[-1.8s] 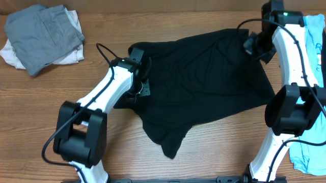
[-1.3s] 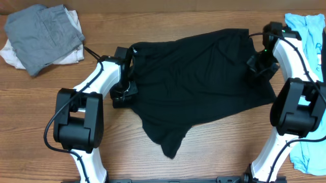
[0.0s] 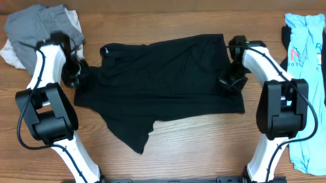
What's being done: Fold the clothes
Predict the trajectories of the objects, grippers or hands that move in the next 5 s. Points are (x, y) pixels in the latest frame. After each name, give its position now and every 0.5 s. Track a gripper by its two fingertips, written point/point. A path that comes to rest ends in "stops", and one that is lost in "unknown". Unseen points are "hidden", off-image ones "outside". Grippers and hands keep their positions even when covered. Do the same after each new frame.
robot's left gripper: (87, 82)/(87, 82) (87, 67)/(110, 59) (99, 67)/(123, 60) (99, 67)/(123, 60) (98, 67)/(123, 60) (98, 67)/(123, 60) (96, 69)/(120, 63) (104, 66)/(126, 63) (116, 70)/(136, 69) (145, 99)/(145, 99) (145, 132)/(145, 132)
robot's right gripper: (223, 90)/(223, 90) (210, 55)/(227, 58) (207, 62)/(217, 62) (201, 66)/(209, 67) (201, 67)/(208, 68) (207, 63)/(207, 63) (221, 41)/(221, 41) (229, 38)/(249, 45) (233, 35)/(255, 45) (251, 51)/(254, 53) (245, 63)/(245, 63)

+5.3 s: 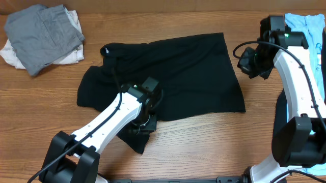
robot's left gripper: (143, 133)/(144, 133) (138, 134)/(139, 134) (136, 144)/(136, 143) (135, 152)/(136, 152) (125, 158)/(125, 158) (125, 128)/(126, 128) (133, 137)/(133, 137) (134, 144)/(134, 144) (128, 152)/(128, 152) (118, 153)/(118, 153) (120, 118)/(120, 118)
robot's right gripper: (242, 73)/(242, 73) (231, 91)/(231, 91) (226, 104)/(227, 104) (226, 104)/(226, 104) (236, 104)/(236, 104) (238, 104)/(238, 104) (238, 103)/(238, 103) (238, 103)/(238, 103) (239, 102)/(239, 102) (244, 105)/(244, 105) (251, 103)/(251, 103)

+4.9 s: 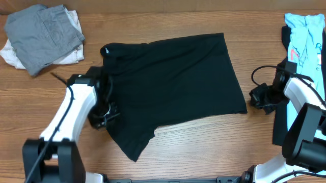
black t-shirt: (159, 88) (159, 88) (159, 88) (159, 88) (159, 88) (161, 88) (165, 97) stops
robot's left gripper: (112, 128)/(112, 127) (156, 129)/(156, 129) (151, 136)/(151, 136) (147, 132)/(147, 132) (148, 132)/(148, 132) (154, 137)/(155, 137) (157, 154)/(157, 154) (150, 136)/(164, 139) (128, 125)/(139, 124) (125, 119)/(127, 119) (113, 115)/(115, 114)
robot's right gripper: (251, 105)/(251, 105) (247, 100)/(247, 100) (247, 100)/(247, 100) (247, 99)/(247, 99) (247, 99)/(247, 99) (247, 99)/(247, 99) (247, 99)/(247, 99) (248, 87)/(253, 93) (223, 86)/(228, 89) (226, 92)/(227, 92) (225, 108)/(225, 108)

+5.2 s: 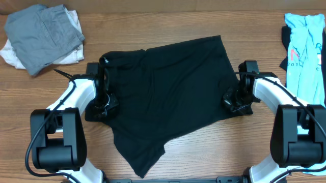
black t-shirt: (165, 97) (161, 92) (149, 91) (148, 91) (148, 91) (148, 91) (148, 92) (153, 95) (159, 99) (163, 102) (165, 103)
robot's left gripper: (112, 112)/(113, 111) (106, 99)/(107, 98) (77, 89)/(80, 86) (91, 76)/(91, 76) (125, 97)/(125, 97) (131, 139)/(131, 139) (129, 137)/(129, 137) (133, 146)/(133, 146) (135, 159)/(135, 159) (133, 165)/(133, 165) (136, 131)/(139, 131)
robot's right gripper: (225, 108)/(225, 108) (226, 112)/(226, 112) (215, 118)/(215, 118) (203, 80)/(218, 88) (226, 49)/(228, 50) (229, 40)/(229, 40) (212, 45)/(212, 45) (202, 54)/(202, 54) (215, 63)/(215, 63) (228, 71)/(228, 71) (241, 72)/(259, 85)

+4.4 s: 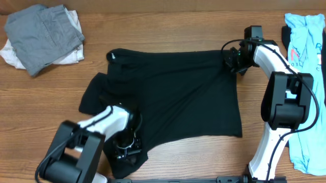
black t-shirt: (163, 102) (165, 103) (167, 103) (169, 104) (171, 107) (173, 110) stops
robot's left gripper: (133, 165)/(133, 165) (136, 138)/(139, 138) (132, 101)/(136, 101) (129, 100)/(141, 98) (127, 98)/(142, 97) (130, 84)/(145, 83) (120, 50)/(135, 49) (125, 52)/(136, 48) (126, 52)/(135, 45) (125, 53)/(133, 44) (129, 57)/(136, 49)
robot's right gripper: (226, 69)/(226, 69) (241, 67)/(259, 81) (239, 111)/(239, 111) (236, 120)/(236, 120) (243, 131)/(243, 131) (253, 129)/(257, 134) (243, 91)/(260, 107) (232, 88)/(250, 102) (229, 88)/(248, 102) stops

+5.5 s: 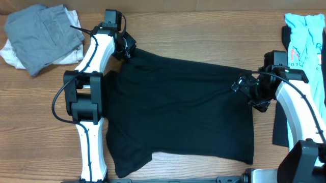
black t-shirt: (173, 110) (173, 110) (171, 107) (168, 101) (165, 95) stops
robot's left gripper: (128, 52)/(132, 47) (131, 50)/(131, 49) (128, 29)/(128, 29) (126, 22)/(140, 6) (123, 8)/outside (115, 14)/outside (122, 25)/(139, 15) (119, 31)/(137, 26) (120, 36)/(138, 34) (127, 41)/(144, 42) (133, 46)/(138, 47)
robot's right gripper: (231, 90)/(250, 104) (231, 90)/(250, 104) (231, 91)/(248, 104) (229, 97)/(246, 111) (226, 93)/(243, 107) (224, 94)/(241, 109) stops

